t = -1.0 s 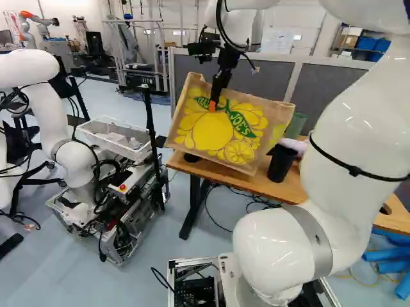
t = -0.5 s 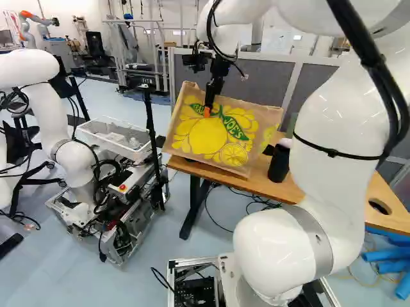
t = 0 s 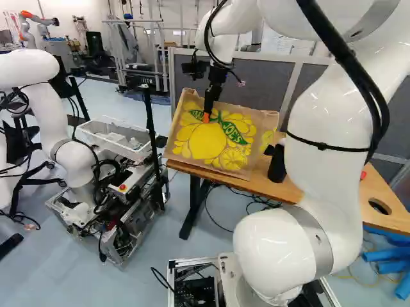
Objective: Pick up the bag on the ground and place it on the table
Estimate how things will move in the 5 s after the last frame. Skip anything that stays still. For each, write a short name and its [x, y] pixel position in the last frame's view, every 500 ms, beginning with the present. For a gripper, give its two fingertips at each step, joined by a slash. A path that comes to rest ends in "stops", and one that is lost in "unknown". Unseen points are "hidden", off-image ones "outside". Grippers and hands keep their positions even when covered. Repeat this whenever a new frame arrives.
burlap tote bag with lemon print: [220, 134] [219, 135] [219, 135] [219, 135] [219, 135] [219, 135] [218, 133] [213, 125] [208, 116] [205, 109] [202, 104]
robot's right gripper: [206, 123]/[207, 122] [204, 123]/[208, 121] [200, 120]/[214, 111] [200, 112]/[215, 103] [201, 104]/[215, 95] [201, 98]/[216, 89] stops

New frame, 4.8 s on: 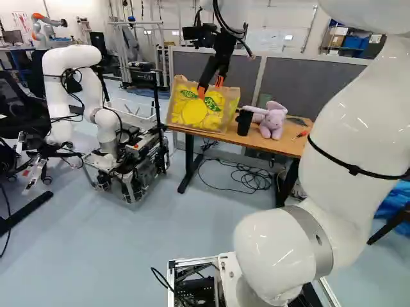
robot's right gripper: [201, 98]/[216, 89] [201, 98]/[216, 89] [201, 98]/[216, 89] [201, 100]/[217, 90] [201, 104]/[218, 93] [202, 109]/[221, 98] [203, 116]/[224, 104] [205, 122]/[228, 112] [208, 128]/[232, 120] [209, 132]/[235, 126] [211, 135]/[238, 131]

